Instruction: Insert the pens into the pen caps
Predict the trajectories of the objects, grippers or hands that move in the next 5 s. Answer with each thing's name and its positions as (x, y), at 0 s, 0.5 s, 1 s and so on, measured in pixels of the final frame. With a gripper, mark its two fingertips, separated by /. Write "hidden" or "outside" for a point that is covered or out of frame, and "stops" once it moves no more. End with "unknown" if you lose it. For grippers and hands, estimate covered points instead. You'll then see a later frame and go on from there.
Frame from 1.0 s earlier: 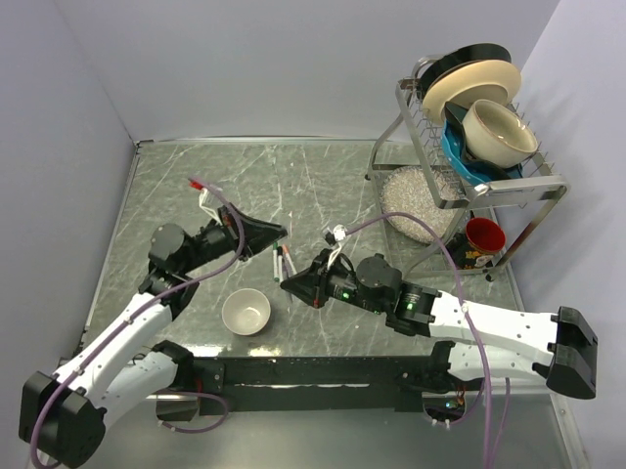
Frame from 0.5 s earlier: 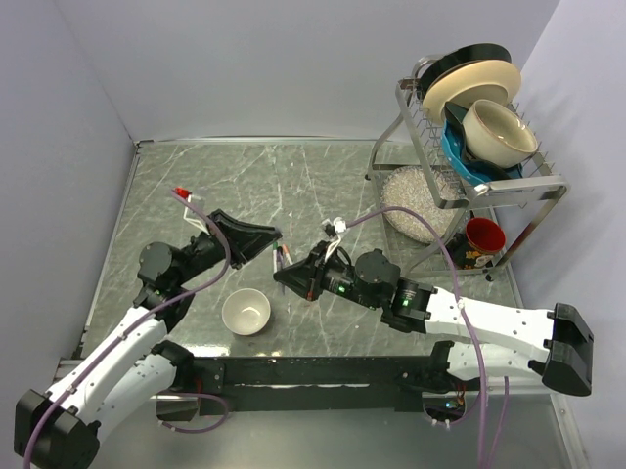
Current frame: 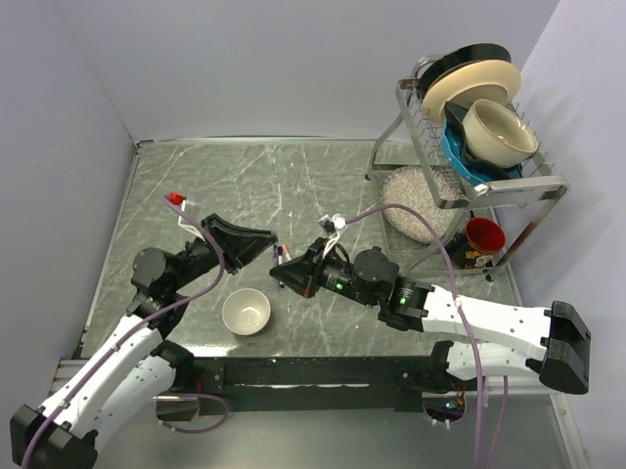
purple pen: (278, 268) (277, 266) (277, 265) (274, 265) (272, 271) (270, 275) (268, 270) (269, 264) (273, 247) (255, 231) (256, 257)
purple pen cap: (275, 237) (275, 240) (275, 246) (271, 245) (267, 254) (262, 258) (257, 254) (258, 248) (264, 230) (250, 216) (253, 242)
robot's left gripper: (275, 234)/(275, 234) (275, 237)/(275, 237) (275, 242)/(277, 246) (274, 230)/(282, 243) (282, 236)/(282, 236) (273, 245)/(274, 245) (264, 239)/(265, 240) (264, 233)/(264, 233) (269, 211)/(270, 211) (253, 199)/(254, 199) (258, 234)/(259, 233)
robot's right gripper: (272, 269)/(273, 268) (273, 267)/(274, 266) (273, 264)/(274, 263) (269, 265)/(270, 264) (269, 268)/(270, 267) (268, 272)/(269, 271) (264, 265)/(265, 263) (264, 257)/(266, 256) (266, 244)/(272, 238) (284, 271)/(301, 250) (288, 268)/(305, 246)

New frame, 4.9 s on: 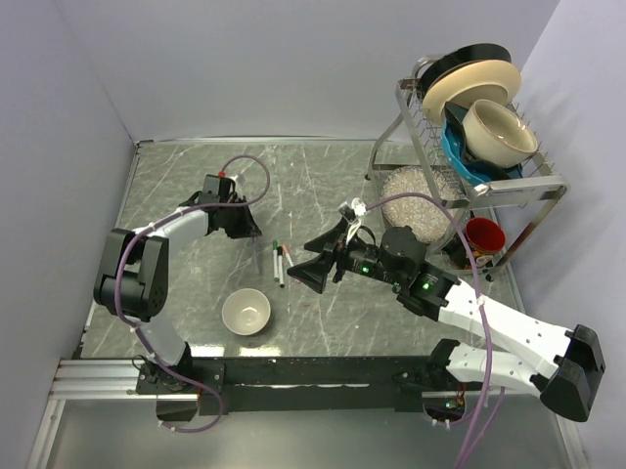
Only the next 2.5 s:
purple pen: (256, 257) (255, 262) (270, 266) stops
purple pen cap: (253, 241) (253, 247) (269, 253) stops
robot's left gripper: (258, 234)/(259, 233) (254, 242)/(258, 241) (243, 220)/(262, 217) (247, 227)/(267, 239) (242, 229)/(262, 245) (241, 229)/(262, 245)
robot's right gripper: (288, 268)/(304, 245) (295, 264)/(313, 242) (304, 261)/(324, 242) (317, 247)/(342, 238) (322, 239)/(349, 232) (325, 236)/(351, 229)

